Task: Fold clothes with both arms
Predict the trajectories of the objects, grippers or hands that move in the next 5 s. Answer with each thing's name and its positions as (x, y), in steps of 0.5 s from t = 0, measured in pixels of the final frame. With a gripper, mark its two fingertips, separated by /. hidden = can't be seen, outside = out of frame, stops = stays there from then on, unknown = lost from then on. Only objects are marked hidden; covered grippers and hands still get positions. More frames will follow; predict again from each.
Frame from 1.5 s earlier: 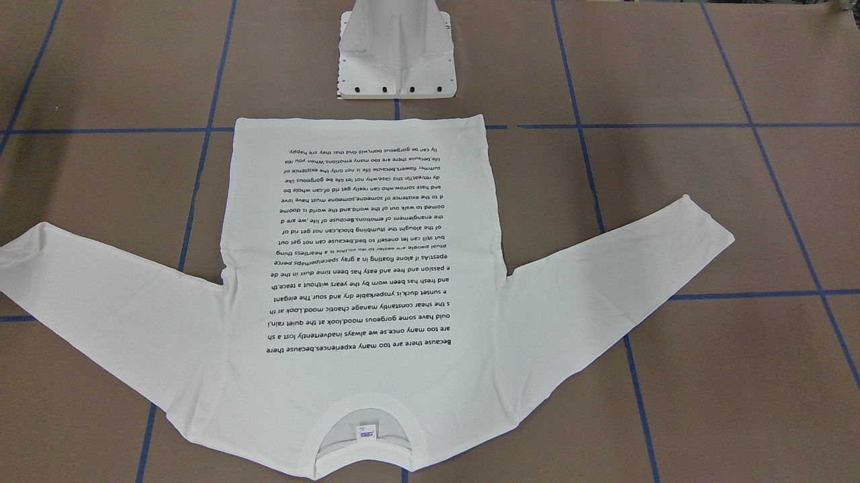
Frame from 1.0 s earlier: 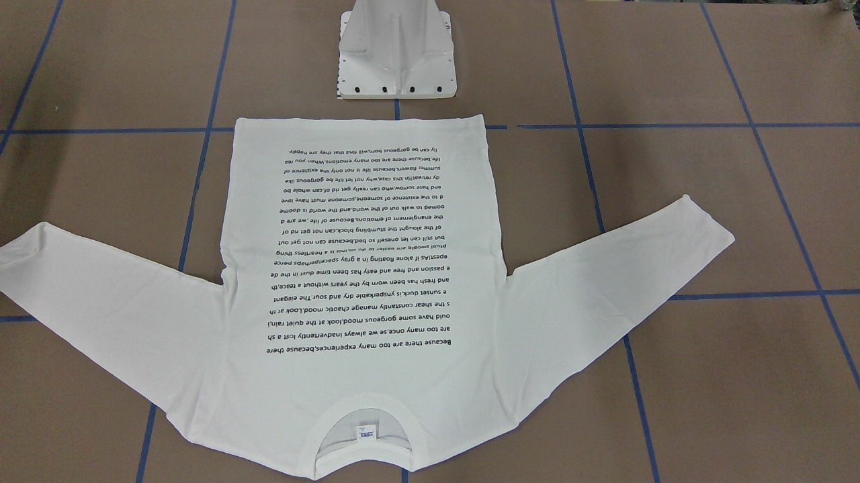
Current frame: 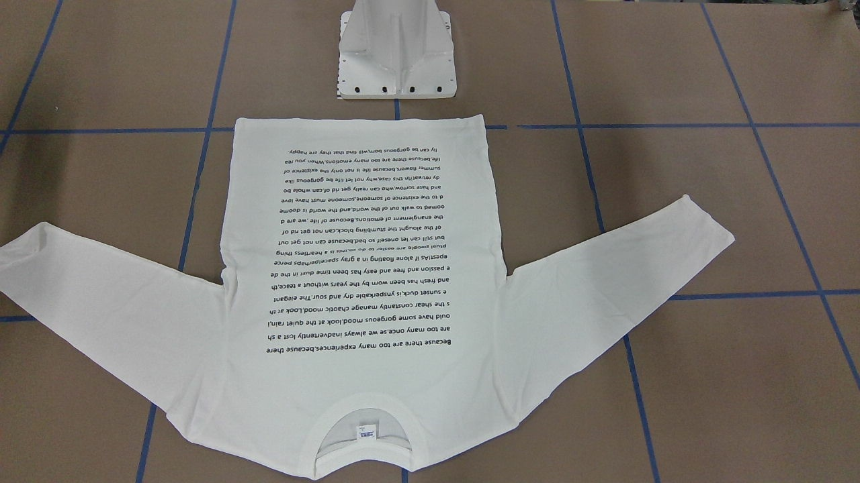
white long-sleeve printed shirt: (360, 297) (360, 297) (360, 297) (360, 297) (360, 297) (360, 297) (360, 297) (360, 297) (361, 297) (367, 297) (382, 298)
robot's right gripper: outside (2, 242)/outside (46, 253)/outside (45, 261)/outside (51, 260)/(8, 262) (52, 255)/(8, 258) (47, 252)/(6, 254) (34, 250)/(24, 251) (22, 242)/(21, 242) (62, 246)/(60, 247) (174, 277)/(173, 278)

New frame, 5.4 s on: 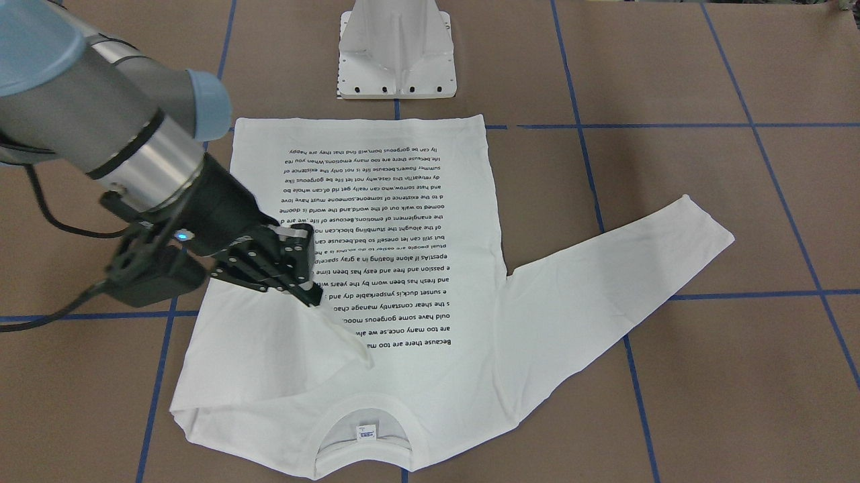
robot's left gripper: outside outside outside outside outside outside outside/(820, 223) (773, 210)/(733, 216) (746, 210)/(708, 217) (731, 214)/(696, 220) (723, 215)/(690, 221)
robot's right gripper: (352, 298)/(351, 298) (440, 285)/(438, 285) (473, 262)/(471, 262) (474, 260)/(473, 261) (487, 256)/(466, 260) (498, 246)/(448, 255) (424, 249)/(368, 251) (277, 243)/(213, 249) (167, 238)/(98, 250) (157, 233)/(89, 246) (157, 233)/(89, 246)

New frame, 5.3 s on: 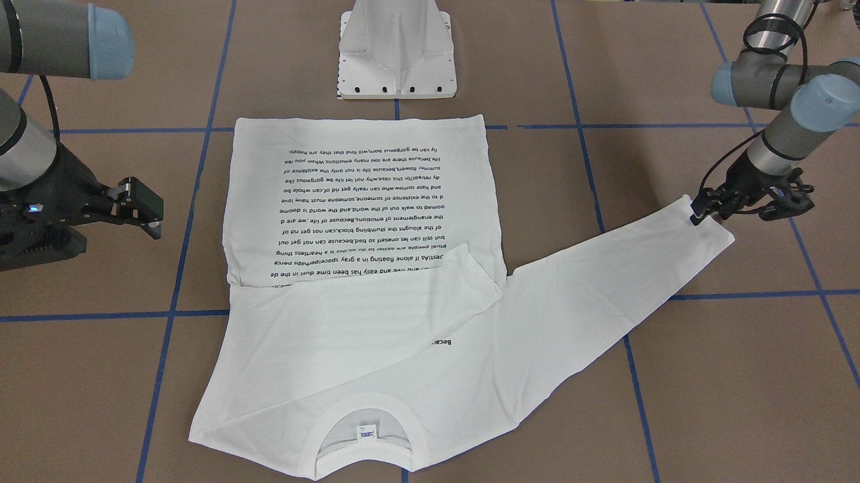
white long-sleeve printed shirt: (398, 299) (398, 299) (399, 299) (393, 300) (386, 302) (378, 303) (368, 301) stops
robot's left gripper: (721, 217)/(691, 222) (711, 219)/(694, 222) (698, 219)/(696, 219) (678, 206)/(677, 206) (607, 211)/(606, 211) (510, 223)/(508, 223) (382, 261)/(381, 261) (300, 238)/(299, 239) (286, 251)/(285, 251) (270, 246)/(268, 246) (269, 239)/(239, 241)
robot's right gripper: (158, 233)/(89, 246) (158, 233)/(90, 246) (158, 233)/(89, 246) (145, 232)/(77, 243) (117, 211)/(51, 221) (107, 202)/(41, 210) (90, 197)/(25, 206) (72, 197)/(7, 205) (72, 201)/(7, 209) (75, 204)/(10, 212) (78, 205)/(14, 213)

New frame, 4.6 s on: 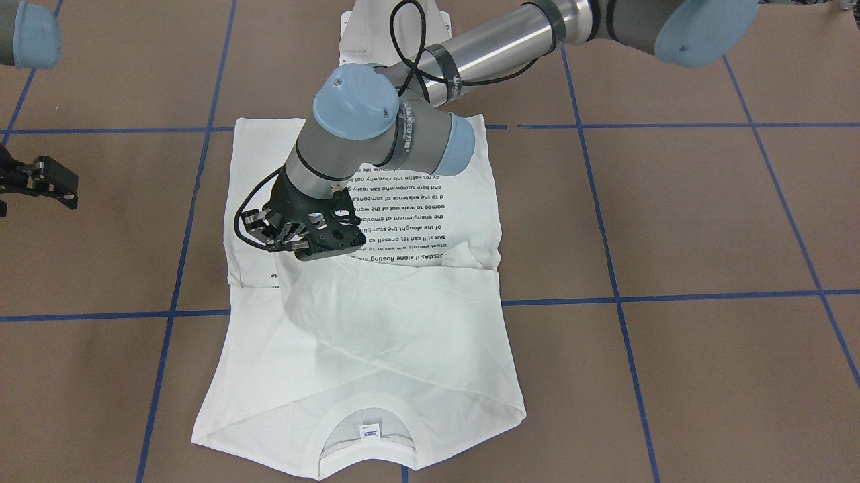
robot's left gripper: (267, 245)/(265, 246) (274, 237)/(233, 239) (302, 233)/(250, 234) (410, 198)/(361, 195) (505, 155)/(460, 150) (522, 144)/(477, 140) (520, 143)/(475, 139) (519, 142)/(474, 138) (519, 142)/(474, 138) (520, 143)/(477, 140) (532, 135)/(492, 135)
robot's right gripper: (75, 205)/(11, 212) (79, 205)/(15, 214) (108, 203)/(48, 212) (191, 182)/(139, 188) (243, 148)/(196, 149) (256, 133)/(212, 133) (262, 128)/(223, 128) (260, 128)/(230, 129) (256, 129)/(234, 130) (246, 129)/(244, 129) (250, 123)/(249, 123)

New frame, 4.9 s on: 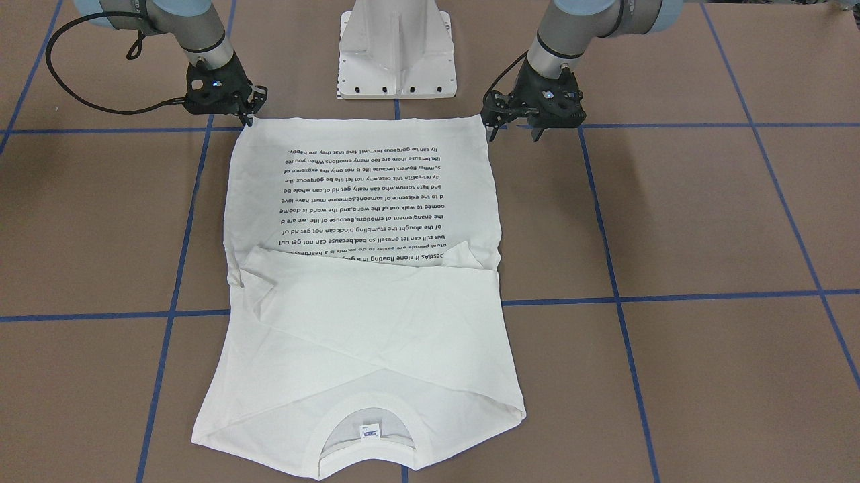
white long-sleeve printed shirt: (361, 301) (361, 301) (361, 301) (361, 301) (361, 300) (361, 300) (362, 296) (366, 275) (369, 254) (372, 210) (373, 193)
robot's left gripper: (531, 140)/(490, 139) (518, 118)/(481, 119) (494, 117)/(462, 119) (492, 124)/(465, 126) (489, 124)/(467, 126) (486, 125)/(470, 126) (477, 124)/(475, 124) (477, 106)/(475, 106) (483, 75)/(482, 75) (487, 27)/(485, 27) (486, 15)/(485, 15)
robot's right gripper: (249, 124)/(248, 124) (250, 122)/(249, 122) (250, 123)/(249, 123) (249, 123)/(248, 123) (249, 124)/(247, 124) (249, 123)/(248, 123) (249, 124)/(247, 124) (245, 119)/(243, 119) (229, 85)/(227, 85) (227, 31)/(226, 31) (223, 31)/(222, 32)

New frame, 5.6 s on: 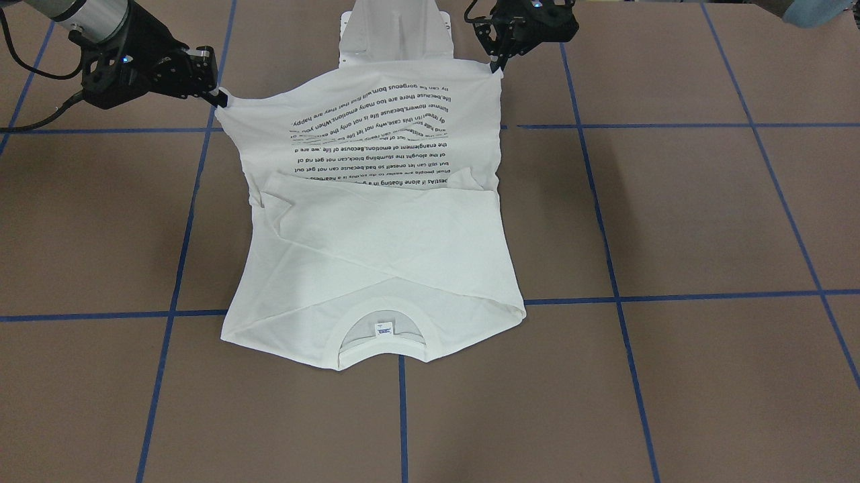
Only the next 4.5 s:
white long-sleeve printed shirt: (374, 217) (374, 235) (375, 253) (376, 271) stops
robot's left gripper: (495, 70)/(493, 70) (520, 127)/(519, 127) (530, 208)/(529, 209) (531, 268)/(530, 268) (531, 293)/(530, 293) (530, 299)/(528, 299) (523, 298)/(521, 299) (534, 296)/(514, 299) (559, 279)/(510, 284) (566, 256)/(516, 260)
robot's right gripper: (225, 103)/(224, 104) (208, 162)/(207, 162) (197, 231)/(195, 231) (202, 295)/(200, 295) (207, 322)/(206, 322) (212, 324)/(211, 324) (228, 318)/(226, 318) (250, 311)/(219, 317) (238, 278)/(189, 287) (226, 226)/(181, 231)

